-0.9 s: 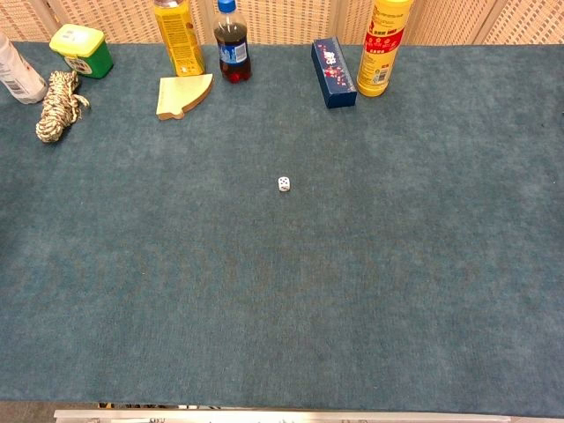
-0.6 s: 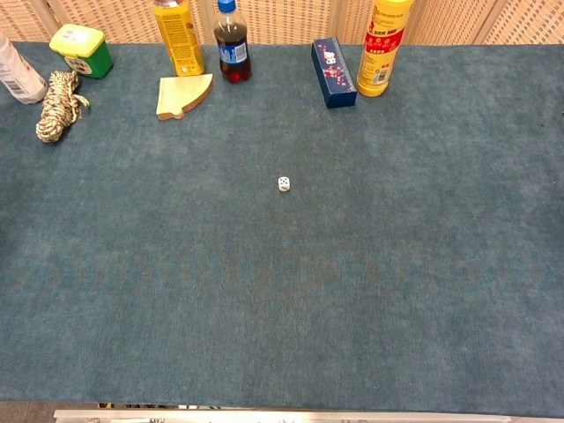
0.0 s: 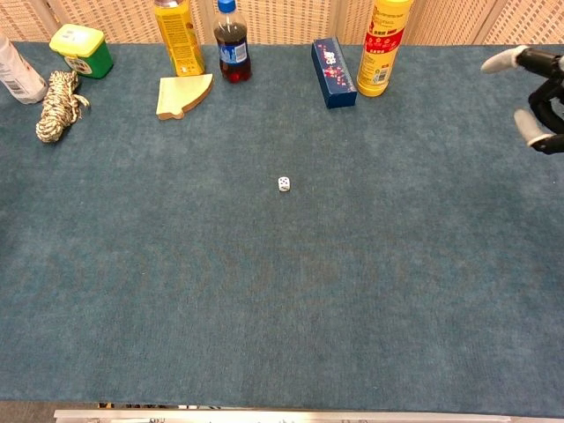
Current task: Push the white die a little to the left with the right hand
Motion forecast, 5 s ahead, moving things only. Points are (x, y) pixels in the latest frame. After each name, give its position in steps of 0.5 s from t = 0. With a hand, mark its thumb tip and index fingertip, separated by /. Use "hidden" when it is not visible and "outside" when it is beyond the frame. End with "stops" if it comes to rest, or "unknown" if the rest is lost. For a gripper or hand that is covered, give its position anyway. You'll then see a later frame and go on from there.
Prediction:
white die: (284, 184) (284, 184) (284, 184) (284, 184) (283, 184) (277, 185) (273, 186) (272, 186) (262, 186) (256, 185) (256, 185)
white five-fingered robot hand: (519, 114)/(484, 69) (438, 115)/(389, 107) (371, 142)/(327, 136) (345, 166)/(310, 165) (325, 178)/(296, 180) (313, 180)/(284, 181) (313, 180)/(283, 180) (310, 183)/(282, 185) (295, 183)/(267, 185) (315, 158)/(283, 156) (473, 119)/(455, 69)

